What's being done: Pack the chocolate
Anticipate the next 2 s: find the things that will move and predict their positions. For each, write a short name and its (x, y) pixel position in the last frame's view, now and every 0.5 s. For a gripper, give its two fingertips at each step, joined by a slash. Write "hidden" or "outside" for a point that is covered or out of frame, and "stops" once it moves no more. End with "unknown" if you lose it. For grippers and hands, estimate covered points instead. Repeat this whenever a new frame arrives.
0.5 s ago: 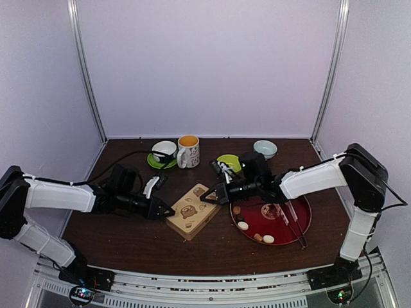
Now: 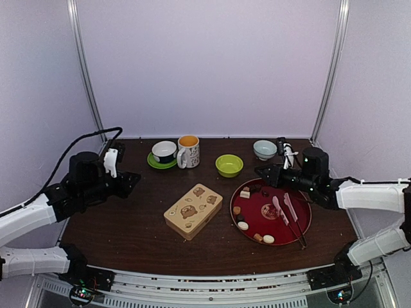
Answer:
robot's left gripper: (135, 175)/(139, 176) (85, 168)/(109, 164) (74, 163)/(100, 162) (74, 164)/(98, 164) (78, 165)/(101, 165)
robot's right gripper: (255, 169)/(260, 169) (286, 159)/(308, 160) (300, 160)/(325, 159) (311, 162)/(335, 163) (309, 164)/(330, 164)

